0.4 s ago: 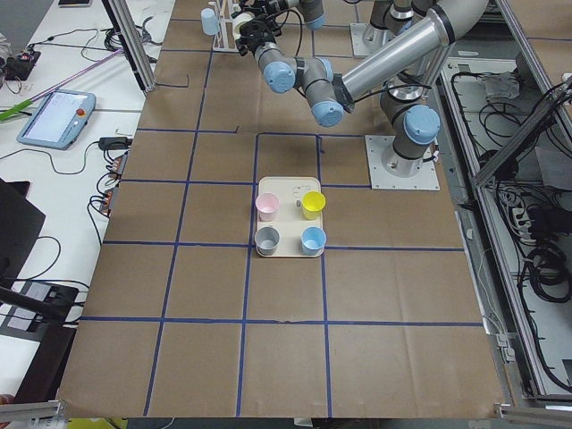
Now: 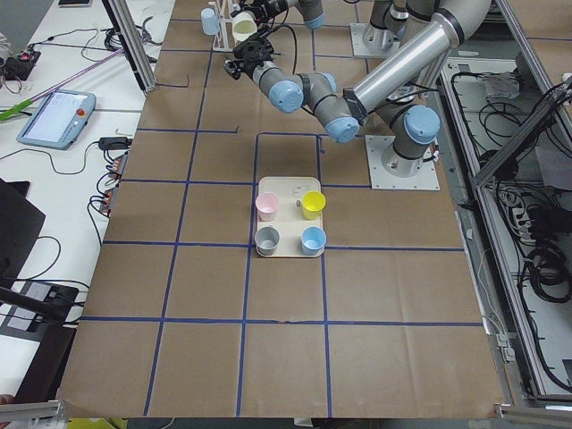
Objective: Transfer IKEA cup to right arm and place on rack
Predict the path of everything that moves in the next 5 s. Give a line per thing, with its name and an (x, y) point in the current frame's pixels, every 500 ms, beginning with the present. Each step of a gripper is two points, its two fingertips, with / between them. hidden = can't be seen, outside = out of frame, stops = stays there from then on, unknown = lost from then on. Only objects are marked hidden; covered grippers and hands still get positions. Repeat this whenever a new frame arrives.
cream plastic cup: (244, 25) (240, 21) (236, 16) (232, 13) hidden hidden hidden (215, 0) stops
robot's left gripper: (228, 56)/(250, 39) (222, 78)/(240, 57) (216, 89)/(224, 65) (234, 90)/(236, 69) (261, 76)/(261, 57) (266, 74)/(265, 56) (263, 72)/(263, 54) (262, 78)/(262, 60) stops
robot's right gripper: (231, 18)/(240, 35) outside/(227, 15) outside outside outside outside outside outside outside outside outside

